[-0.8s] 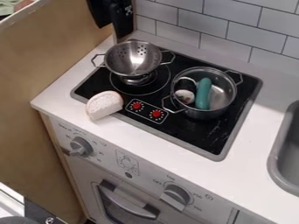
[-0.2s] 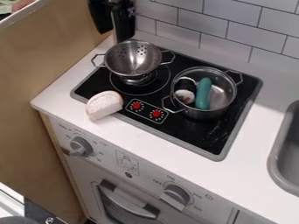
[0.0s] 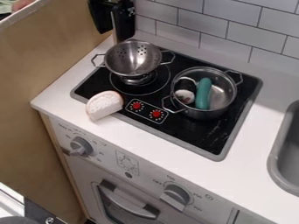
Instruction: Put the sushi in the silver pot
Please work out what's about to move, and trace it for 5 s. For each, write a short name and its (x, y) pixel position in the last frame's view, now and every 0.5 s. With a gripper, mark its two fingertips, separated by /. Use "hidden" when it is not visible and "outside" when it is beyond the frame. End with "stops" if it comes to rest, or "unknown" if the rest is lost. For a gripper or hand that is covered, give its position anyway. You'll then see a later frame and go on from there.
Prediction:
salmon nigiri sushi toy: (104, 105) (104, 105) (104, 105) (104, 105) (104, 105) (104, 105) (105, 101) (106, 89) (129, 65) (163, 59) (194, 55)
black robot gripper: (124, 41)/(105, 32) (120, 54)/(100, 43) (113, 71)/(95, 56) (101, 92)/(89, 71) (102, 105)/(91, 82) (107, 115)/(95, 93) (111, 116)/(98, 95) (114, 101)/(100, 84) (139, 77)/(118, 63) (174, 70)/(151, 60) (206, 66)/(181, 60)

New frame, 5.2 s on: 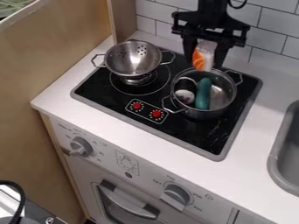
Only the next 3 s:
salmon nigiri sushi toy: (204, 56) (217, 82) (220, 91) stops
black robot gripper: (217, 66)/(191, 61) (223, 69)/(187, 59) (209, 74)/(173, 63) (161, 63)/(130, 52) (128, 57)/(103, 44) (105, 54)/(82, 40) (105, 56)/(81, 44)

